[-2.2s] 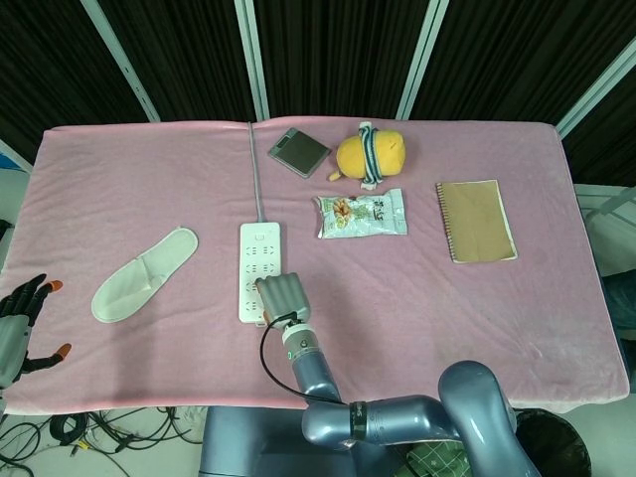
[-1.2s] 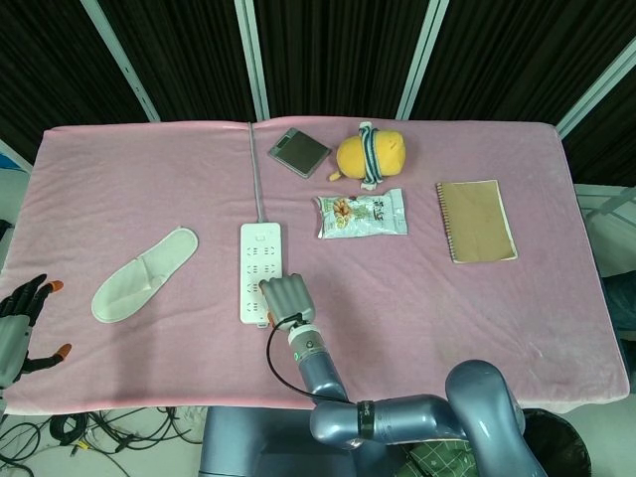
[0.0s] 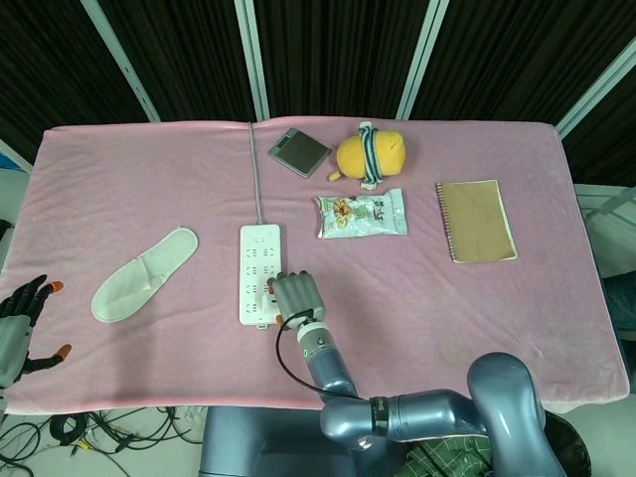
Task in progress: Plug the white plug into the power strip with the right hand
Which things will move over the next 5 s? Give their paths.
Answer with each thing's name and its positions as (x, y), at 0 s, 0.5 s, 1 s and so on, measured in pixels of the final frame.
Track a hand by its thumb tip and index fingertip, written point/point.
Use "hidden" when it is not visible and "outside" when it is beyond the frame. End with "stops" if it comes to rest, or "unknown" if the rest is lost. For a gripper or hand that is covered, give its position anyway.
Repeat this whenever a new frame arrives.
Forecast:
right robot hand: (278, 315)/(271, 292) (281, 306)/(275, 283) (286, 277)/(291, 292) (300, 284)/(303, 296) (282, 290)/(287, 301) (265, 295)/(270, 305) (260, 292)/(265, 305) (257, 292)/(262, 305) (255, 293)/(260, 305) (254, 294)/(259, 306) (263, 279)/(267, 294)

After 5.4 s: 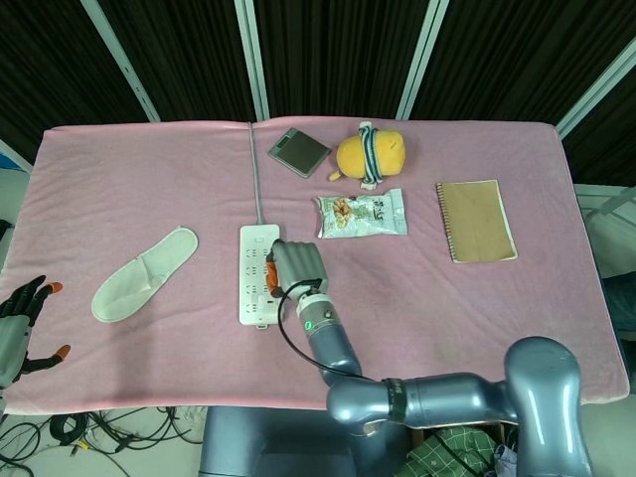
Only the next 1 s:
right robot hand: (269, 266)/(272, 285) (390, 270)/(390, 219) (488, 317)/(495, 251)

